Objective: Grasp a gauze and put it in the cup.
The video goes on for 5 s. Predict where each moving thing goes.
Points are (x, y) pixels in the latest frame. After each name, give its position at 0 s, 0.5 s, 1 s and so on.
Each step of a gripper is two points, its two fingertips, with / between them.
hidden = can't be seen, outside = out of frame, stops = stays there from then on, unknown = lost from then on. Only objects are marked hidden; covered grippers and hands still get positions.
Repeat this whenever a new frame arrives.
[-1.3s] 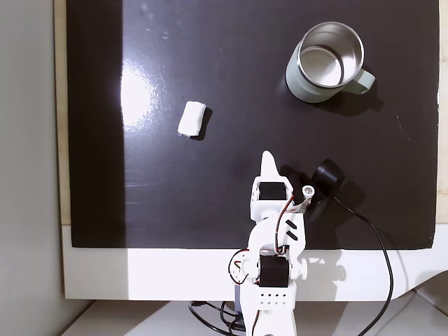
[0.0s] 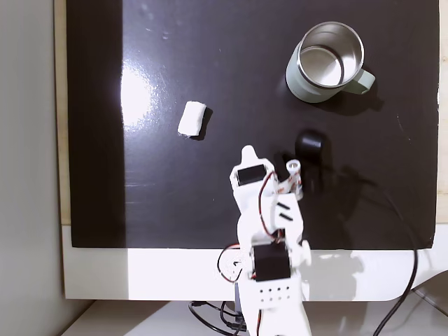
gripper: (251, 147)/(251, 147) (250, 136)/(237, 117) (234, 133)/(206, 108) (218, 122)/(187, 97) (204, 131)/(174, 110) (203, 133)/(193, 125) (202, 133)/(198, 130) (197, 116)/(192, 111) (300, 84)/(297, 77) (319, 69)/(319, 61) (326, 71)/(326, 64)

